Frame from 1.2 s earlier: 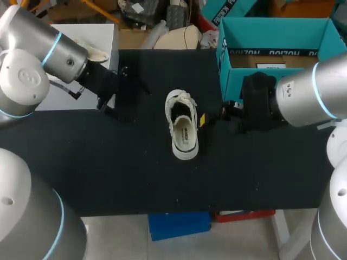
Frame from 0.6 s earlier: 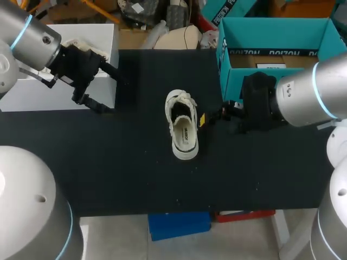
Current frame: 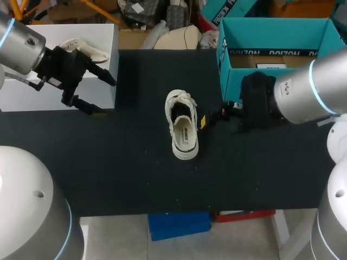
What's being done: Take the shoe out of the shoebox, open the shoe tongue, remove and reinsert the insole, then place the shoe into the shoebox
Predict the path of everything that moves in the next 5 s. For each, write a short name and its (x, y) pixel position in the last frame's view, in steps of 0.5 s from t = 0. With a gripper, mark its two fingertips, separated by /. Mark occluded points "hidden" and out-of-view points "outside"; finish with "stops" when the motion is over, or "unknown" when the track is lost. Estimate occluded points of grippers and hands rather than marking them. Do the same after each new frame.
black and white canvas sneaker: (182, 125) (182, 125) (182, 125) (182, 125) (182, 125) (182, 125) (182, 125) (182, 124) (186, 109) (200, 80) (216, 62)
robot's right gripper: (203, 125)/(228, 131) (188, 111)/(216, 117) (177, 108)/(206, 109) (183, 110)/(200, 108) (189, 114)/(206, 111) (190, 116)/(202, 114) (187, 123)/(200, 121) (194, 127)/(197, 127) (194, 111)/(194, 111) (218, 69)/(218, 68) (219, 54)/(219, 53)

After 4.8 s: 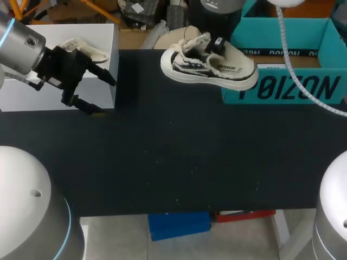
black and white canvas sneaker: (209, 63) (227, 59) (256, 43) (269, 43) (276, 47) (284, 51) (289, 54) (286, 51) (282, 55) (279, 63) (275, 70)
robot's right gripper: (220, 55)/(220, 54) (232, 52)/(232, 51) (264, 31)/(264, 30) (286, 19)/(286, 19) (291, 30)/(291, 30) (290, 48)/(290, 47) (290, 48)/(290, 48) (288, 42)/(288, 42) (283, 50)/(283, 50) (280, 56)/(280, 56) (284, 60)/(283, 51)

